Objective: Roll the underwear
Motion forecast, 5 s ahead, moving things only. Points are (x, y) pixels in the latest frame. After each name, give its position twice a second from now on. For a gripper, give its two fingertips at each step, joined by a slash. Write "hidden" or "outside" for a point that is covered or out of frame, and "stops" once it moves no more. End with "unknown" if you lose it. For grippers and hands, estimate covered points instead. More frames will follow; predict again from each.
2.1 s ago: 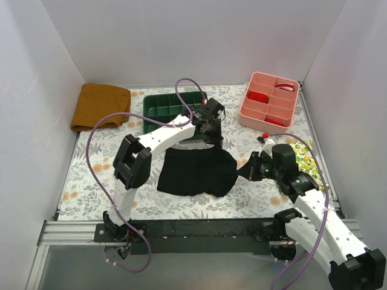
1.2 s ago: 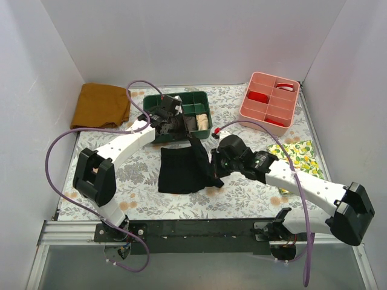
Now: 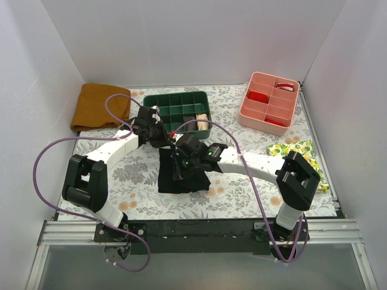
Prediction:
robot's left gripper: (170, 144)/(171, 143) (166, 148)/(168, 147) (162, 150)/(163, 149) (158, 151)/(160, 150) (158, 150)/(160, 149) (154, 150)/(160, 147) (150, 148)/(160, 143) (154, 151)/(162, 147) (157, 153)/(159, 152) (155, 155)/(163, 150) (153, 161)/(164, 155)
robot's right gripper: (174, 177)/(174, 177) (168, 181)/(168, 181) (166, 183)/(166, 183) (163, 184)/(163, 184) (157, 185)/(157, 185) (157, 188)/(161, 187) (170, 173)/(177, 171) (201, 175)/(209, 174) (203, 176)/(210, 175) (200, 178)/(207, 178) (199, 179)/(205, 178)

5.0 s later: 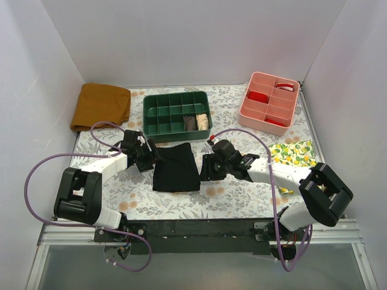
robot's left gripper: (153, 167)/(164, 160) (158, 165)/(160, 164) (158, 167)/(159, 167) (157, 171)/(159, 170) (157, 177)/(158, 176) (155, 179)/(158, 178) (154, 180)/(158, 178) (152, 160)/(162, 154) (165, 157)/(172, 152) stops
robot's right gripper: (199, 179)/(205, 178) (199, 179)/(206, 178) (189, 161)/(189, 161) (186, 161)/(186, 161) (193, 169)/(193, 169) (178, 159)/(178, 159) (179, 155)/(179, 155) (192, 159)/(192, 159) (197, 179)/(197, 179) (196, 183)/(196, 183) (200, 189)/(200, 189)

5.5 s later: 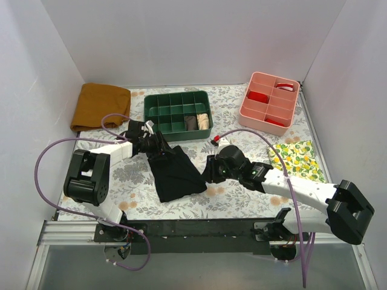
black underwear: (176, 175) (176, 175) (176, 175) (176, 175) (176, 175) (176, 176) (178, 178) (181, 181) stops
robot's left gripper: (166, 158)/(174, 153) (172, 157)/(179, 152) (179, 156)/(185, 153) (179, 153)/(185, 150) (179, 152)/(186, 149) (179, 153)/(186, 149) (179, 154)/(186, 150) (181, 153)/(190, 149) (165, 155)/(178, 150) (146, 166)/(161, 157) (144, 176)/(161, 165)
robot's right gripper: (201, 176)/(205, 175) (202, 181)/(202, 181) (191, 185)/(191, 185) (193, 195)/(193, 195) (189, 185)/(189, 185) (187, 188)/(187, 188) (188, 191)/(188, 191) (194, 193)/(194, 193) (199, 185)/(200, 185) (195, 188)/(200, 185) (187, 187)/(202, 181)

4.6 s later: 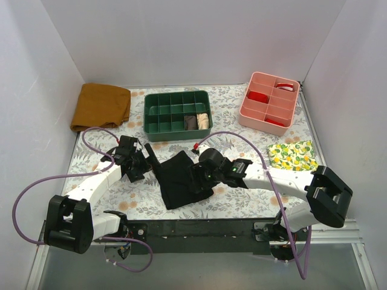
robot's left gripper: (144, 177)/(161, 166) (144, 177)/(161, 165) (146, 179)/(161, 168) (151, 173)/(158, 167) (151, 172)/(158, 166) (154, 170)/(157, 168) stops
robot's right gripper: (190, 188)/(202, 183) (186, 187)/(202, 181) (187, 186)/(202, 180) (187, 187)/(203, 180) (187, 187)/(202, 180) (187, 188)/(202, 181) (181, 193)/(194, 185) (165, 204)/(175, 196) (163, 210)/(172, 201) (167, 207)/(173, 202) (173, 204)/(173, 204)

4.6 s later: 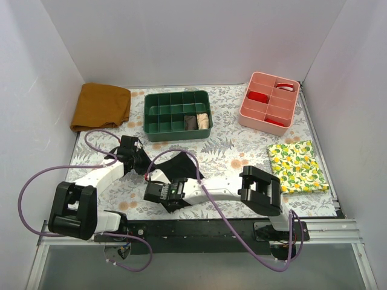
black underwear: (178, 182) (182, 184) (185, 186) (190, 186) (199, 186) (191, 182) (177, 190) (173, 191) (177, 187) stops
robot's left gripper: (156, 168)/(157, 168) (153, 170)/(154, 170) (154, 177)/(155, 176) (163, 168)/(164, 167) (179, 163)/(181, 163) (172, 163)/(173, 162) (147, 168)/(148, 167) (152, 163)/(153, 162) (172, 161)/(173, 161) (178, 162)/(180, 161) (180, 162)/(185, 161)
robot's right gripper: (172, 204)/(172, 204) (179, 203)/(179, 203) (179, 209)/(179, 209) (187, 205)/(187, 205) (195, 203)/(195, 203) (191, 198)/(191, 198) (156, 212)/(156, 212) (176, 204)/(176, 204) (181, 206)/(181, 206) (184, 208)/(184, 208) (181, 208)/(191, 205)

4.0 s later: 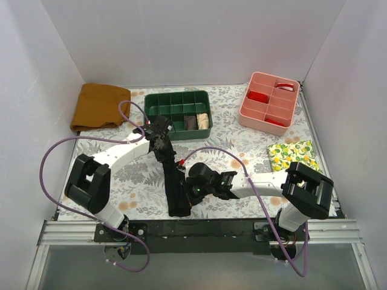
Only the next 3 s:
robot's left gripper: (171, 161)/(172, 160) (176, 161)/(178, 161) (181, 162)/(183, 162) (180, 154)/(192, 151) (172, 160)/(186, 157) (166, 168)/(176, 164) (175, 181)/(180, 179)
robot's right gripper: (180, 206)/(180, 206) (183, 207)/(183, 207) (181, 208)/(188, 206) (184, 197)/(197, 193) (200, 192)/(200, 192) (188, 189)/(188, 189) (189, 194)/(189, 194)

